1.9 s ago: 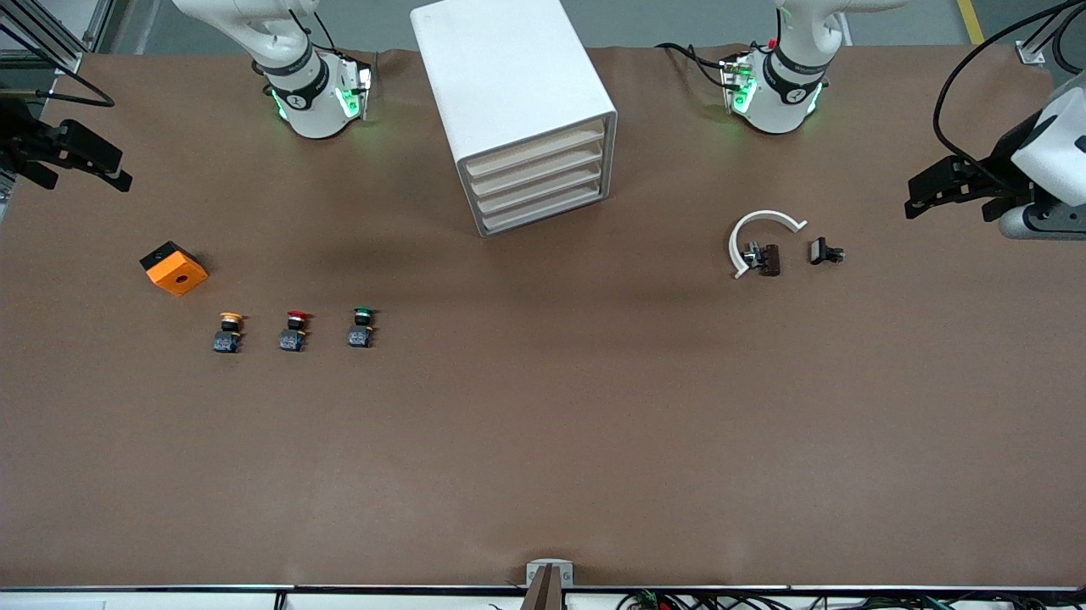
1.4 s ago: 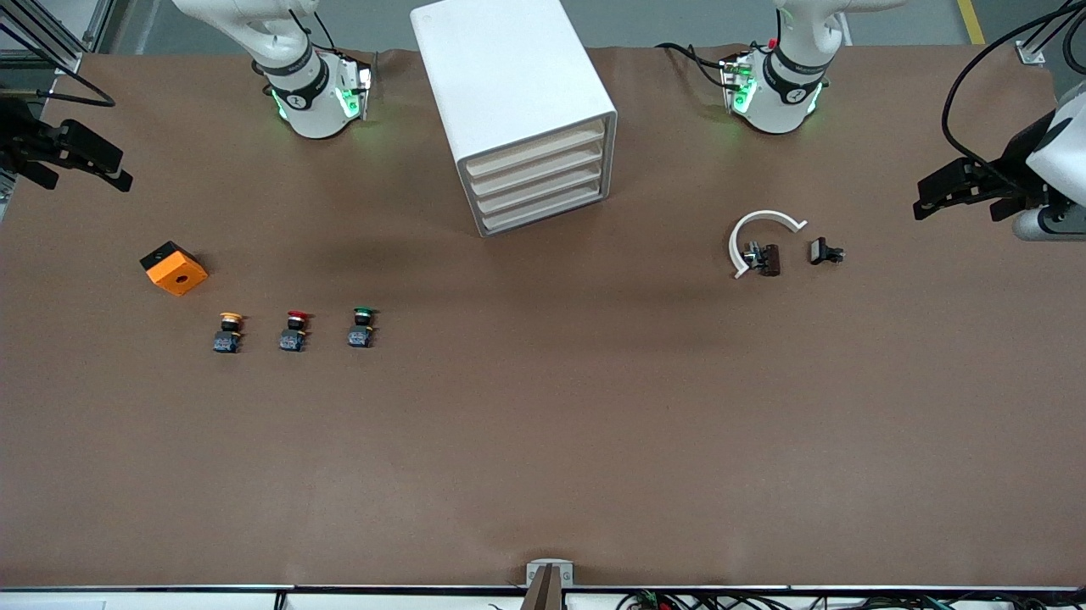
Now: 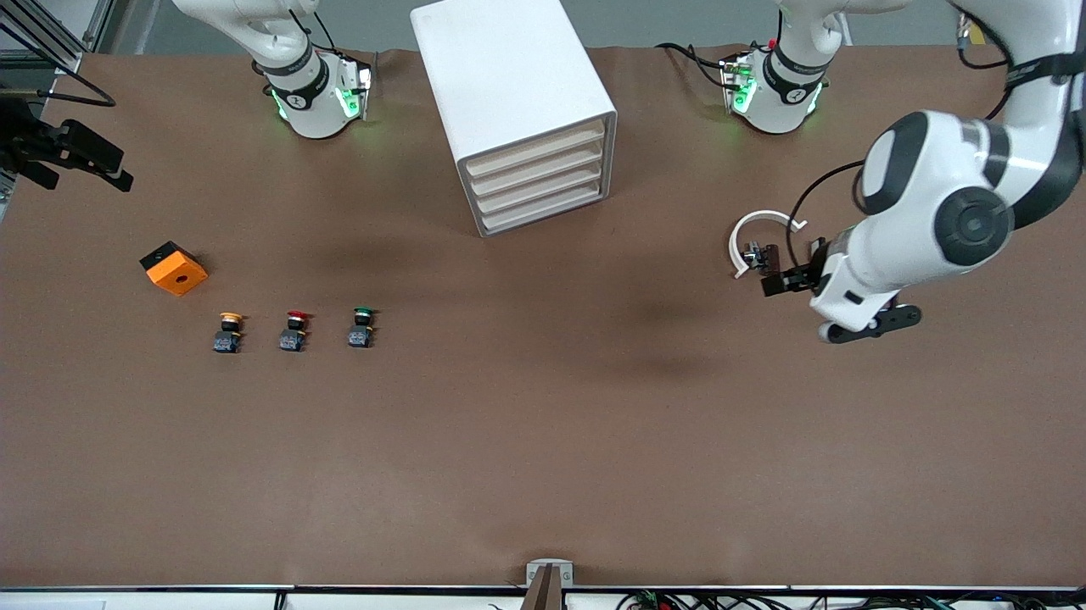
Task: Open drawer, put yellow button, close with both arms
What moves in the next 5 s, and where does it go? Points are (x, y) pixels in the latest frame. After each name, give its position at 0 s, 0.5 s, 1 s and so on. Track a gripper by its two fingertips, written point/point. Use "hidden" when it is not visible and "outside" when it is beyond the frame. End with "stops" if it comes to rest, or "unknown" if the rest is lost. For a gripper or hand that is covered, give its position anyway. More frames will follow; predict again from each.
robot's left gripper: (769, 287)/(822, 273) (712, 302)/(755, 275) (668, 273)/(702, 237) (655, 254)/(679, 214) (641, 222)/(657, 182) (624, 208)/(632, 171) (613, 198)/(617, 166) (600, 183)/(602, 159) (586, 169)/(588, 145) (582, 153)/(584, 136) (580, 134)/(581, 121)
robot's right gripper: (58, 183)/(127, 185) (58, 183)/(127, 185) (59, 183)/(128, 185) (59, 181)/(128, 184) (60, 181)/(128, 184) (60, 181)/(128, 184) (60, 181)/(129, 184) (60, 181)/(129, 184) (48, 181)/(118, 184) (79, 226)/(145, 230) (97, 280)/(158, 285)

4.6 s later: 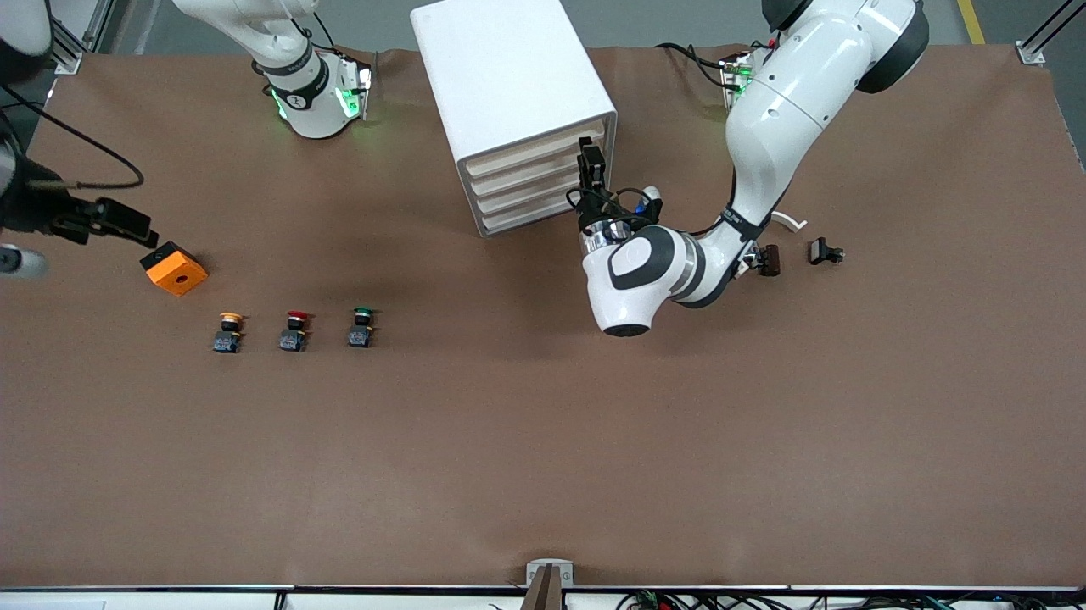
yellow push button: (227, 332) (227, 332) (227, 332) (227, 332) (227, 332) (227, 332) (227, 332) (227, 332) (223, 329) (222, 324) (248, 294)
white cabinet drawer: (518, 98) (518, 98) (518, 98) (518, 98) (521, 110) (528, 128) (538, 146) (548, 164) stops
robot's left gripper: (581, 151)/(583, 135) (579, 132)/(580, 120) (579, 131)/(580, 126) (580, 132)/(580, 127) (585, 142)/(586, 137) (595, 159)/(595, 155) (604, 178)/(604, 173) (616, 199)/(616, 195) (617, 203)/(617, 199) (617, 208)/(618, 195) (616, 220)/(619, 192)
robot's right gripper: (88, 237)/(152, 240) (94, 283)/(155, 288) (95, 297)/(155, 302) (99, 301)/(151, 311) (144, 314)/(191, 324) (185, 329)/(227, 338) (202, 346)/(243, 354) (202, 343)/(242, 351) (204, 338)/(234, 344) (209, 331)/(227, 335) (236, 302)/(255, 310)

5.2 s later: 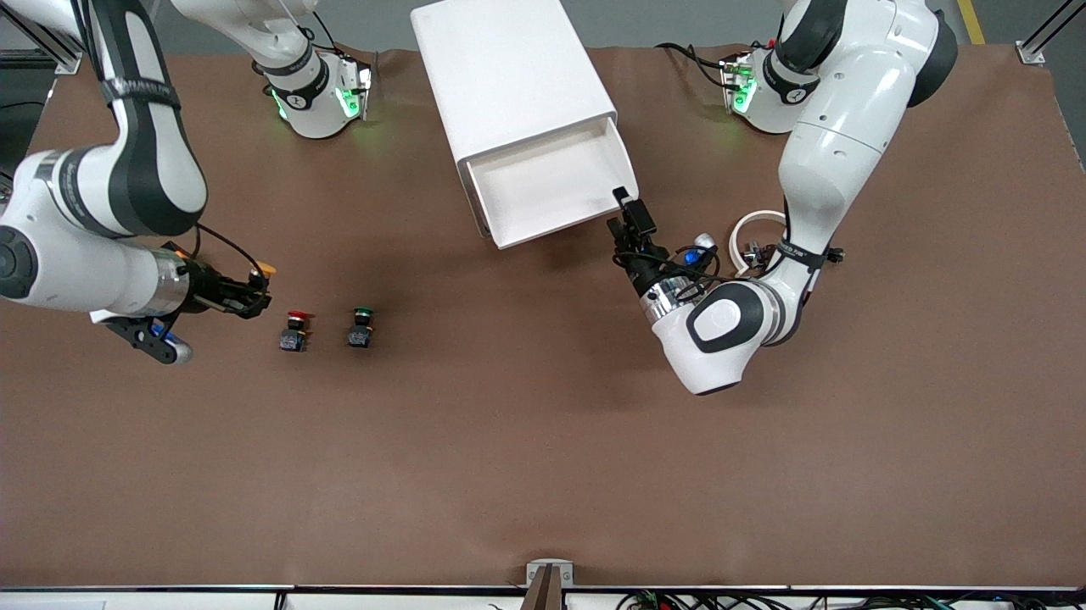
yellow push button: (256, 285) (339, 237) (474, 188) (520, 178) (566, 168) (591, 165) (588, 169) (584, 174) hidden hidden hidden
robot's left gripper: (610, 214)/(616, 186) (611, 210)/(618, 182) (630, 217)/(650, 179) (663, 229)/(698, 191) (677, 262)/(720, 231) (670, 303)/(714, 276) (656, 319)/(702, 294) (630, 314)/(678, 293) (604, 301)/(654, 282) (572, 287)/(621, 269) (546, 276)/(596, 262)
robot's right gripper: (248, 288)/(266, 299) (332, 237)/(347, 255) (456, 190)/(465, 211) (526, 174)/(532, 194) (562, 162)/(567, 182) (574, 163)/(579, 182) (571, 168)/(575, 189) (561, 160)/(571, 207) (516, 176)/(536, 225) (409, 220)/(451, 260) (280, 256)/(337, 276)

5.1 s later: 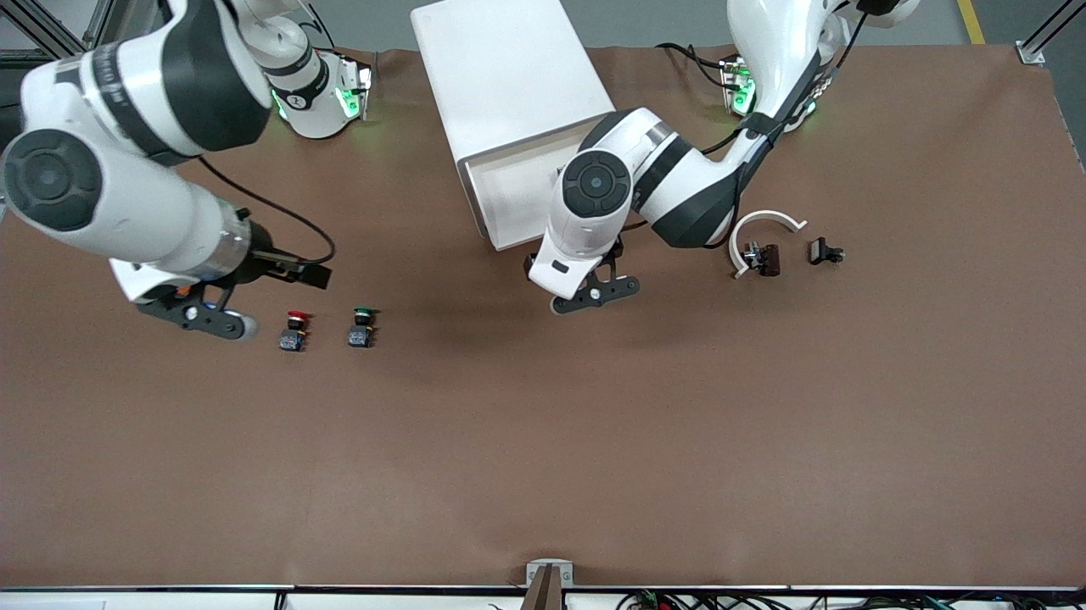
white cabinet drawer: (545, 166) (544, 164) (540, 156) (534, 143) (528, 128) (522, 109) (518, 98) stops
robot's left gripper: (543, 273)/(593, 259) (530, 263)/(579, 250) (516, 249)/(564, 234) (509, 240)/(556, 225) (503, 226)/(549, 209) (493, 205)/(537, 186) (485, 187)/(528, 165) (485, 187)/(527, 164) (498, 209)/(540, 185) (558, 277)/(600, 250) (642, 295)/(688, 268)
robot's right gripper: (260, 263)/(319, 280) (145, 268)/(205, 270) (119, 249)/(180, 252) (107, 238)/(170, 241) (95, 236)/(160, 239) (81, 214)/(148, 218) (56, 197)/(124, 202) (49, 192)/(118, 197) (51, 172)/(119, 176) stops

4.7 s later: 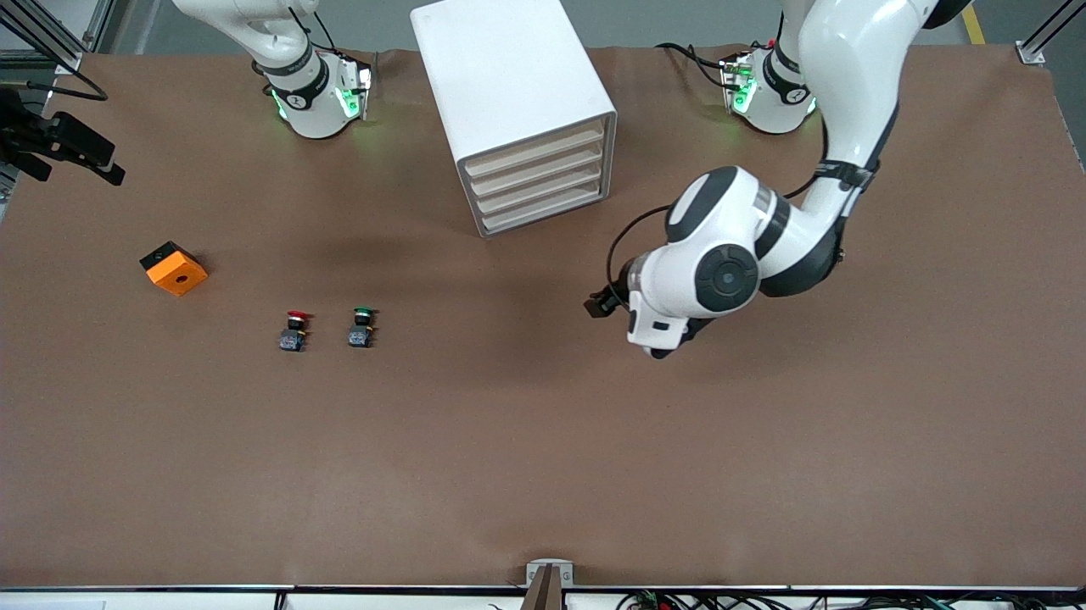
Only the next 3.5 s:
robot's left gripper: (598, 297)/(639, 267) (700, 286)/(752, 266) (810, 239)/(868, 233) (846, 200)/(907, 201) (851, 189)/(912, 192) (855, 190)/(917, 193) (881, 157)/(949, 161) (876, 157)/(944, 162)

